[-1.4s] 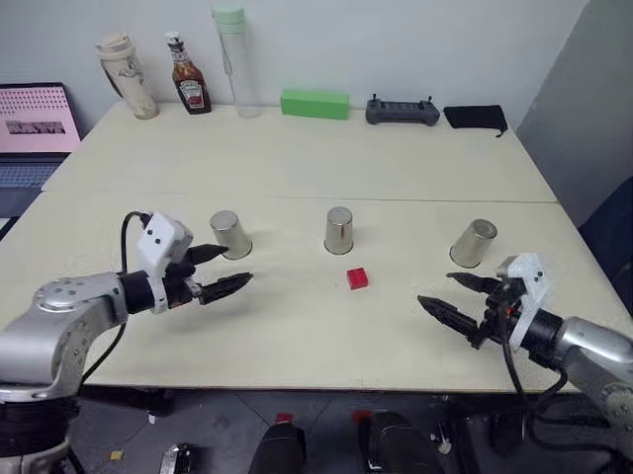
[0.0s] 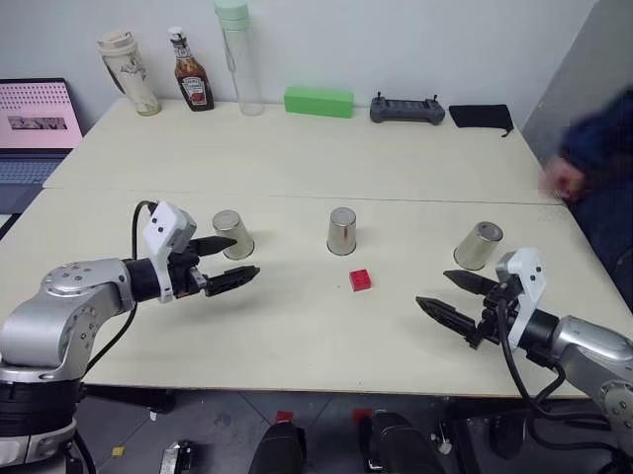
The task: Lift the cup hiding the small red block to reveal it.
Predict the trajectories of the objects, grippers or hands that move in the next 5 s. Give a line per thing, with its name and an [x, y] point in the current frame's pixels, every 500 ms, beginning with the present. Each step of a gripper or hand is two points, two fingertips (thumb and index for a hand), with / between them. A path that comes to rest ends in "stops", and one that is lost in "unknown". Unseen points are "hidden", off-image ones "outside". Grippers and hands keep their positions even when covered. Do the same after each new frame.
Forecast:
small red block: [359, 279] [359, 279] hidden hidden hidden hidden hidden hidden hidden hidden [445, 240]
steel cup: [341, 231] [358, 247] [352, 241] [385, 236] [444, 234] [453, 233] [452, 233] [452, 233] [453, 232] [462, 232] [483, 250]
steel cup: [477, 245] [477, 245] [477, 245] [435, 242] [365, 238] [350, 236] stops
left gripper: [237, 242]/[260, 270] [239, 244]/[262, 272] [239, 243]/[261, 271] [237, 242]/[260, 269] [236, 243]/[259, 270] [237, 247]/[259, 275] [286, 253]/[303, 290] [345, 243]/[362, 286] [356, 244]/[373, 288] [352, 242]/[370, 285] [344, 245]/[361, 287]
right gripper: [443, 273]/[415, 298] [443, 272]/[415, 297] [440, 269]/[412, 295] [439, 265]/[412, 289] [438, 262]/[411, 286] [439, 262]/[410, 287] [466, 268]/[429, 282] [470, 240]/[433, 250] [467, 229]/[429, 236] [478, 228]/[443, 234] [497, 249]/[460, 256]
hand on the left: outside outside outside outside [362, 238]/[338, 249] [405, 250]/[374, 263] outside outside outside outside outside
hand on the right: [560, 194]/[545, 191] [397, 244]/[367, 242] [366, 249]/[334, 250] [398, 241]/[366, 243] [457, 230]/[421, 232] [471, 234]/[420, 237] [547, 191]/[530, 188] outside outside outside outside

